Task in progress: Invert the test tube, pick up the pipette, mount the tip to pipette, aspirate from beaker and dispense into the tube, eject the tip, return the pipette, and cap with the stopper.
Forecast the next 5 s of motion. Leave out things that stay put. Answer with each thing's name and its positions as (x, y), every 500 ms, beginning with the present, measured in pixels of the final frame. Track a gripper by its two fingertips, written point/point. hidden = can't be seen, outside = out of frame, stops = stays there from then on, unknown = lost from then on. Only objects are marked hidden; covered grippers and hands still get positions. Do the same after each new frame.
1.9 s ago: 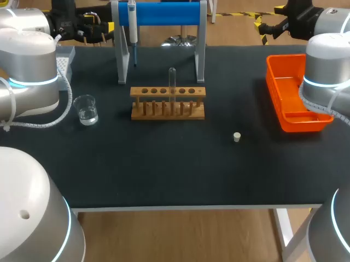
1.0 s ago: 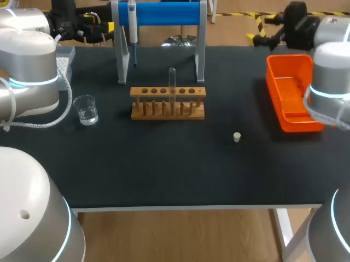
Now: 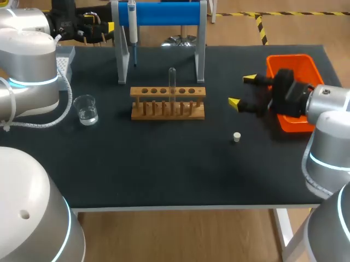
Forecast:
robot's left gripper: (94, 18)/(112, 24) (96, 18)/(113, 24) (115, 43)/(132, 56) (129, 74)/(147, 91) (131, 77)/(149, 94) stops
robot's right gripper: (228, 99)/(241, 80) (228, 100)/(241, 81) (228, 101)/(241, 82) (228, 101)/(241, 82) (228, 101)/(241, 82) (215, 97)/(224, 78) (197, 88)/(198, 68) (184, 82)/(183, 64) (177, 84)/(174, 67) (172, 87)/(169, 69) (168, 87)/(165, 71)

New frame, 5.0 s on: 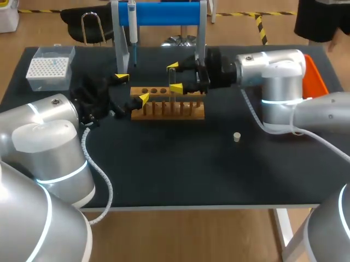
clear glass test tube: (172, 89) (172, 89) (172, 89) (172, 89) (172, 88) (173, 85) (173, 81) (173, 75) (174, 74) (182, 79) (186, 85)
robot's right gripper: (168, 87)/(165, 71) (165, 85)/(163, 73) (165, 83)/(163, 75) (164, 81)/(163, 77) (164, 80)/(163, 76) (164, 76)/(164, 72) (164, 73)/(164, 69) (165, 66)/(164, 61) (167, 62)/(166, 57) (174, 67)/(173, 62) (179, 73)/(179, 68)

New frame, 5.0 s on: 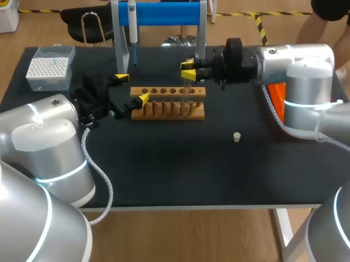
clear glass test tube: (186, 85) (189, 85) (189, 84) (189, 82) (189, 81) (191, 81) stops
robot's left gripper: (130, 78)/(148, 94) (130, 78)/(148, 94) (130, 78)/(148, 94) (130, 78)/(148, 94) (130, 78)/(148, 94) (130, 78)/(148, 94) (130, 78)/(148, 94) (130, 78)/(148, 94) (134, 67)/(152, 87) (141, 63)/(154, 91) (138, 63)/(147, 92)
robot's right gripper: (179, 73)/(179, 68) (180, 72)/(180, 67) (177, 61)/(177, 59) (177, 52)/(177, 55) (177, 57)/(178, 62) (178, 60)/(178, 66) (180, 59)/(180, 64) stops

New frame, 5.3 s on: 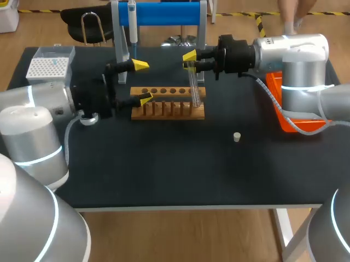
robot's left gripper: (148, 68)/(152, 95) (170, 71)/(170, 95) (189, 74)/(187, 97) (197, 76)/(195, 99) (201, 80)/(200, 95) (202, 82)/(201, 95) (202, 84)/(201, 94) (202, 85)/(201, 93) stops
robot's right gripper: (181, 60)/(181, 65) (181, 60)/(181, 65) (181, 60)/(181, 65) (181, 60)/(181, 65) (181, 60)/(181, 65) (181, 60)/(181, 65) (181, 60)/(181, 65) (181, 60)/(181, 65) (181, 59)/(181, 65) (181, 56)/(181, 68) (181, 50)/(181, 73)

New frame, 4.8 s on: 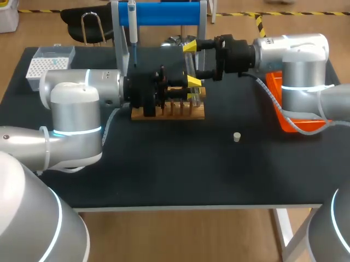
clear glass test tube: (192, 80) (192, 80) (192, 80) (192, 80) (192, 80) (192, 80) (192, 80) (192, 80) (189, 75) (180, 65) (172, 54)
robot's left gripper: (201, 86)/(201, 91) (201, 86)/(201, 91) (201, 86)/(201, 91) (201, 86)/(201, 91) (201, 86)/(201, 91) (201, 86)/(201, 91) (201, 86)/(201, 91) (201, 86)/(201, 91) (196, 72)/(196, 79) (192, 65)/(192, 73) (176, 39)/(177, 44)
robot's right gripper: (181, 51)/(181, 73) (194, 53)/(194, 70) (204, 67)/(205, 70) (208, 86)/(211, 74) (202, 97)/(207, 79) (195, 103)/(204, 85) (190, 104)/(200, 86) stops

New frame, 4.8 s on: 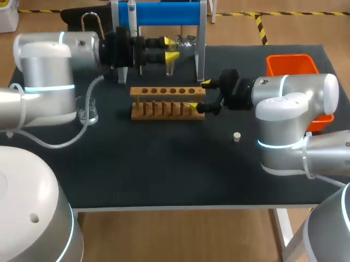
clear glass test tube: (172, 55) (173, 54) (177, 56) (176, 59) (175, 61) (174, 62) (174, 63) (174, 65) (173, 67) (173, 69) (173, 73)
robot's left gripper: (179, 46)/(179, 52) (179, 40)/(181, 44) (183, 42)/(185, 47) (182, 45)/(183, 49) (180, 47)/(182, 51) (179, 48)/(180, 52) (179, 49)/(181, 53) (179, 51)/(180, 55) (178, 53)/(179, 57) (178, 56)/(180, 60) (178, 60)/(180, 64)

